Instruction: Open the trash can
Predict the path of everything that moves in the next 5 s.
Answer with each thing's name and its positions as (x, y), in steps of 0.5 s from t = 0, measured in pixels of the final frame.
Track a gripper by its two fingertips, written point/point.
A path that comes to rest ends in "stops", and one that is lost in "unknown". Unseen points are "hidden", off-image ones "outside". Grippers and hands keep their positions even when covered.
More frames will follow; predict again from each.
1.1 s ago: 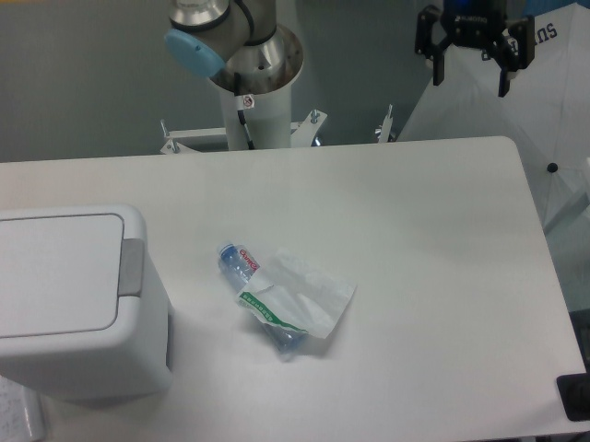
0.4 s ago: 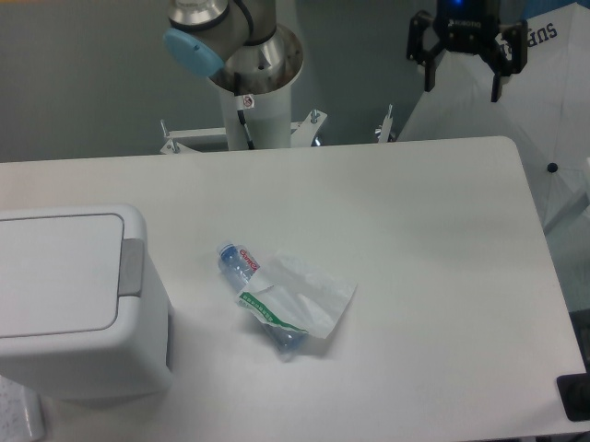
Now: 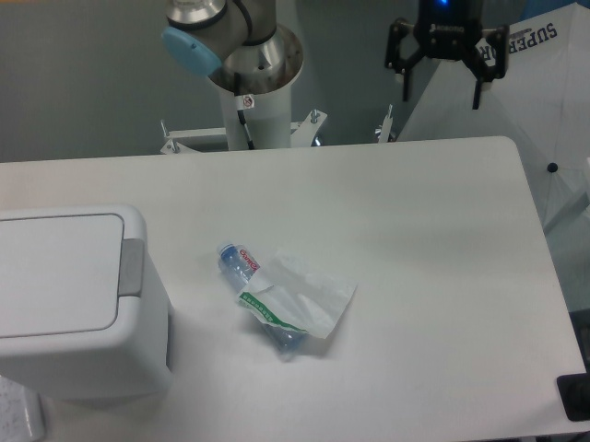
gripper: (474, 107)/(410, 99) (417, 130)/(348, 127) (355, 150)/(285, 147) (310, 205)/(239, 197) (273, 253)/(198, 249) (244, 263)/(170, 261) (225, 268)/(153, 267) (220, 271)/(150, 273) (220, 272)/(150, 275) (214, 276)/(144, 278) (213, 278)/(144, 280)

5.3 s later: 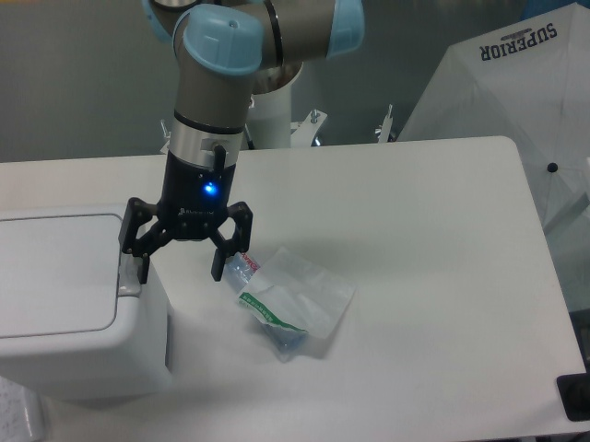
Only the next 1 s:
white trash can lid: (58, 274) (15, 258) hidden

